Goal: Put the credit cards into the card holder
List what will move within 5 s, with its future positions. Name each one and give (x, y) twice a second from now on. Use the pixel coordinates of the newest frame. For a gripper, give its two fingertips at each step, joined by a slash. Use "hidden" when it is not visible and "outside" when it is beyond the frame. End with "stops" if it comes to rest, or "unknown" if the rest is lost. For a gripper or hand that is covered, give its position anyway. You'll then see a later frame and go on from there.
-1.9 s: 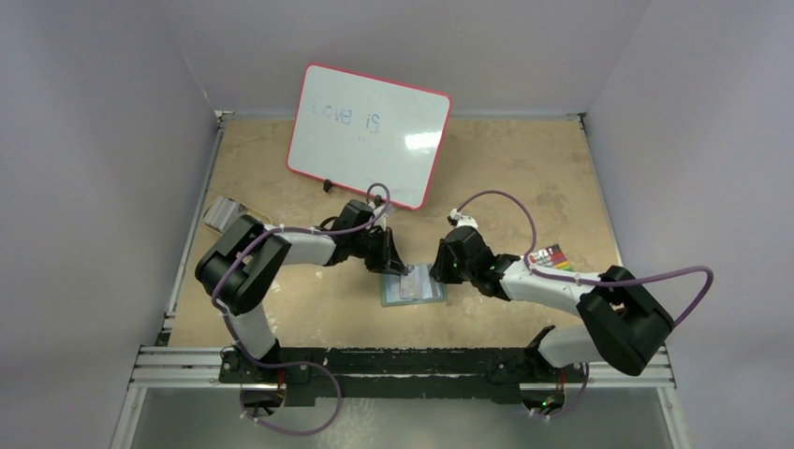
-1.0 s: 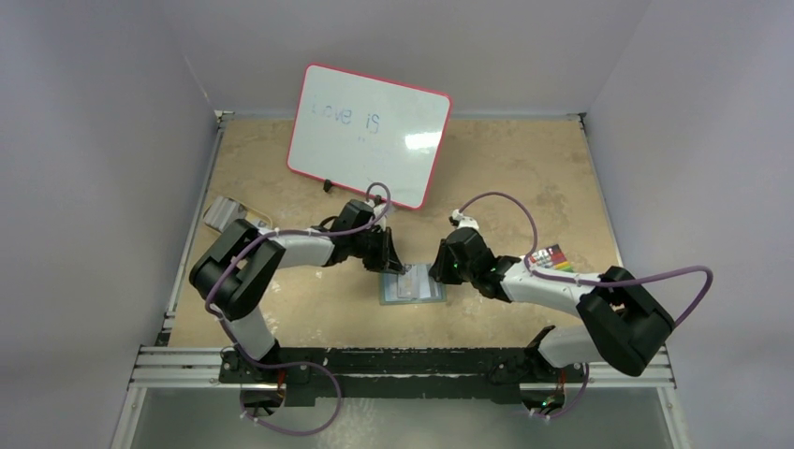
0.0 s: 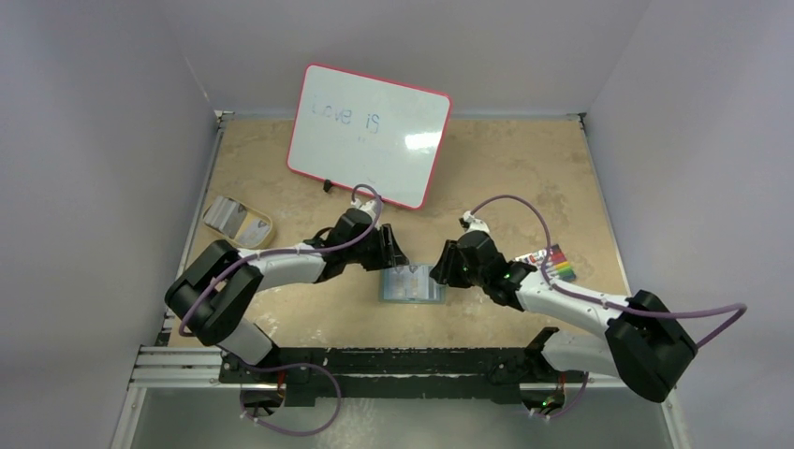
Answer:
green card holder: (412, 284) (412, 284) (412, 284) (412, 284) (412, 284) (412, 284) (412, 284) (404, 284) (383, 286) (376, 287) (374, 286)
silver credit card: (416, 284) (416, 284) (417, 284) (418, 284) (420, 284) (425, 285) (427, 285) (419, 286) (397, 289) (391, 290) (389, 291)
robot's left gripper: (396, 263)/(408, 261) (400, 271)/(411, 269) (407, 270)/(418, 268) (409, 271)/(420, 268) (408, 276)/(419, 273) (416, 278)/(426, 274) (417, 276)/(427, 272) (383, 266)/(395, 263) (342, 271)/(354, 266) (342, 277)/(354, 272) (342, 279)/(354, 272)
robot's right gripper: (431, 273)/(442, 274) (430, 276)/(446, 277) (429, 276)/(443, 278) (429, 276)/(442, 278) (429, 277)/(443, 278) (428, 276)/(441, 278) (428, 276)/(441, 278) (421, 281)/(432, 281) (395, 285)/(404, 284) (396, 285)/(407, 275) (398, 293)/(407, 283)

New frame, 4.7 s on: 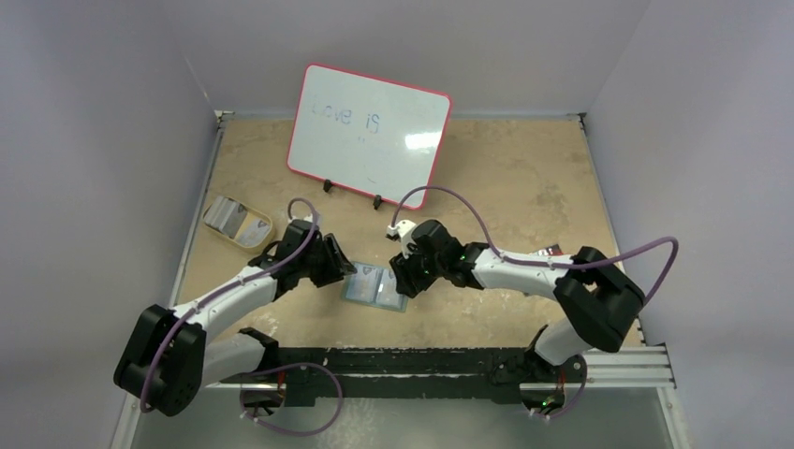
green card holder: (376, 287) (373, 286) (369, 286) (366, 285) (369, 285) (372, 285) (376, 286) (385, 287) (396, 287) (404, 288) (412, 288)
robot's left gripper: (343, 275)/(355, 270) (342, 280)/(353, 274) (341, 274)/(352, 267) (331, 271)/(342, 264) (339, 275)/(351, 267) (343, 275)/(355, 268) (350, 274)/(361, 267) (369, 274)/(377, 266) (390, 270)/(395, 262) (397, 280)/(403, 273) (405, 278)/(410, 273)
robot's right gripper: (398, 289)/(408, 278) (394, 299)/(402, 289) (386, 305)/(393, 295) (392, 292)/(395, 290) (394, 290)/(395, 289) (394, 284)/(395, 283) (394, 280)/(396, 279) (395, 278)/(397, 277) (402, 280)/(403, 279) (413, 283)/(415, 282) (419, 276)/(421, 275)

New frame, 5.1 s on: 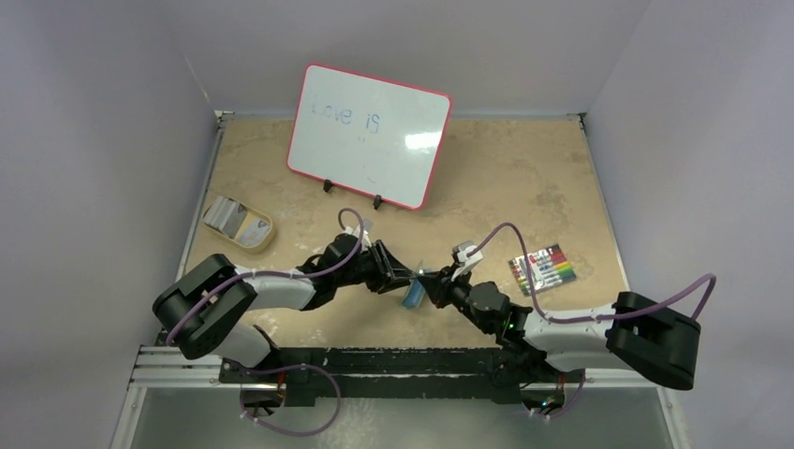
robot's right gripper: (419, 275)/(421, 274) (422, 275)/(425, 274) (425, 286)/(434, 284) (434, 290)/(443, 291) (430, 288)/(439, 290) (423, 284)/(432, 286) (436, 273)/(442, 274) (431, 285)/(436, 286) (424, 287)/(428, 288) (424, 285)/(429, 286) (427, 282)/(431, 282)

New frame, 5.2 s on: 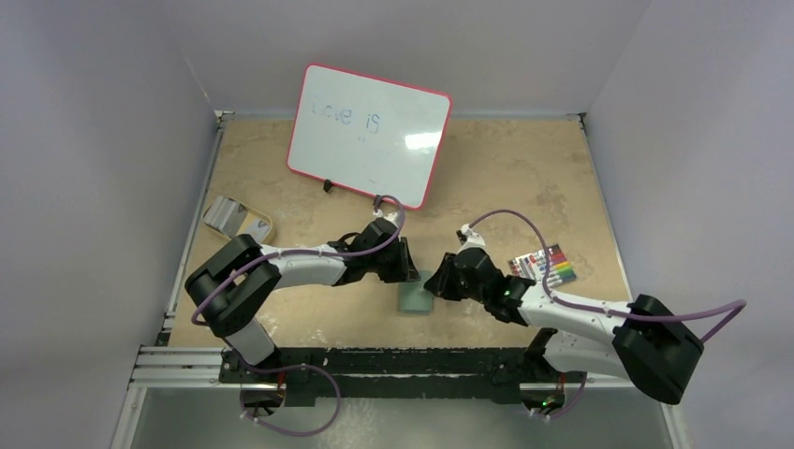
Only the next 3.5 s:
robot's left gripper: (414, 277)/(419, 277) (415, 277)/(419, 277) (414, 277)/(419, 276) (414, 276)/(418, 275) (412, 275)/(416, 274) (406, 272)/(411, 271) (360, 226)/(376, 222) (324, 195)/(348, 192)
robot's right gripper: (426, 284)/(430, 285) (422, 287)/(426, 288) (421, 285)/(423, 286) (419, 285)/(420, 285) (411, 288)/(411, 288) (404, 291)/(404, 291) (415, 267)/(430, 266) (444, 229)/(477, 232)

